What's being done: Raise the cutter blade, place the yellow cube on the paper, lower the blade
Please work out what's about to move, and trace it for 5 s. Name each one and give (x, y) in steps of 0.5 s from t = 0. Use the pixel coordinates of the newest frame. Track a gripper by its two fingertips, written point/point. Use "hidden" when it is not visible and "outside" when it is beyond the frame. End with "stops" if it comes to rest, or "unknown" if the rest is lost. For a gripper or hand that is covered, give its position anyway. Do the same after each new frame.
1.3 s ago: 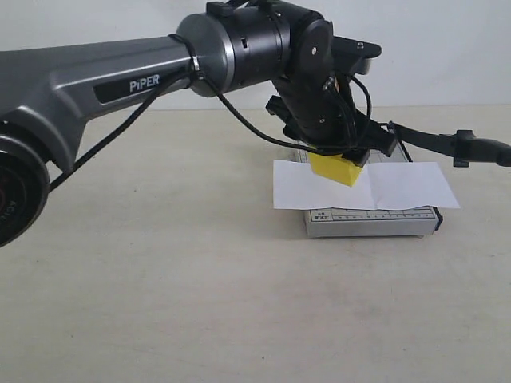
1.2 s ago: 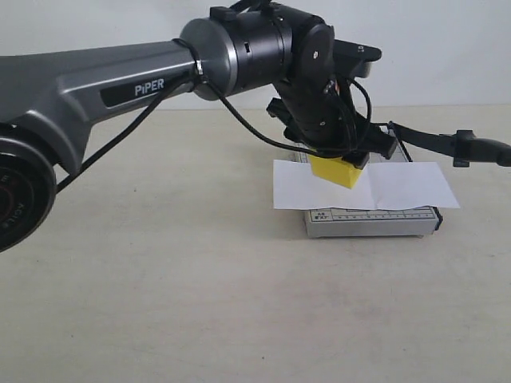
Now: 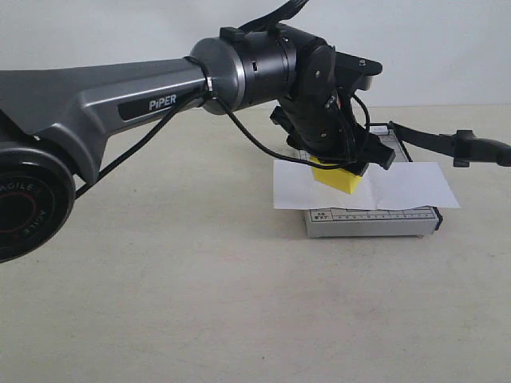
left gripper: (322, 156)/(362, 172) (323, 156)/(362, 172) (324, 155)/(363, 171) (325, 154)/(364, 170) (326, 154)/(365, 170) (327, 154)/(366, 171) (325, 163)/(364, 180) (323, 147)/(368, 163) (320, 85)/(376, 100) (316, 6)/(385, 19) outside

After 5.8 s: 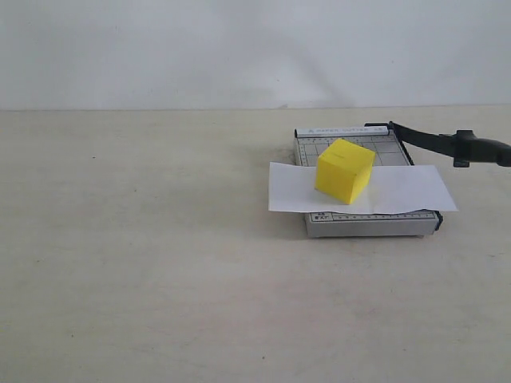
right gripper: outside outside outside outside outside outside outside outside outside (485, 105)/(509, 109) (475, 121)/(509, 124)

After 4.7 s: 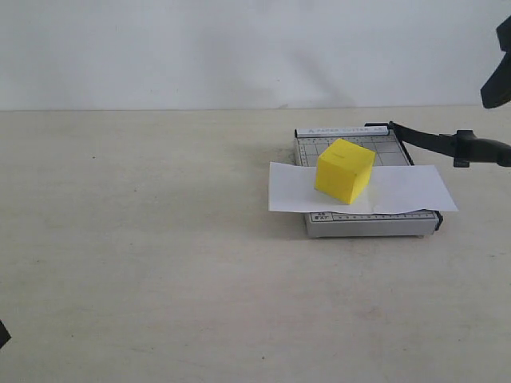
black cutter blade with handle: (457, 146) (457, 146) (457, 146) (457, 146) (457, 146) (455, 155) (450, 178) (447, 188) (446, 194) (445, 197) (445, 198)
right gripper: (485, 105)/(509, 109) (469, 132)/(509, 135) (466, 149)/(509, 152) (465, 158)/(509, 160) (475, 157)/(499, 160) (473, 171)/(497, 176) (469, 207)/(489, 213) (465, 224)/(487, 228) (464, 233)/(485, 236) (463, 238)/(484, 240) (463, 241)/(484, 243)

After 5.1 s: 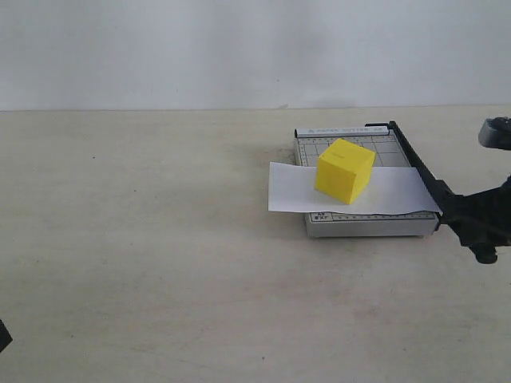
right gripper: (463, 242)/(484, 243) (455, 249)/(490, 253) (446, 257)/(496, 262) outside outside outside outside outside outside outside outside

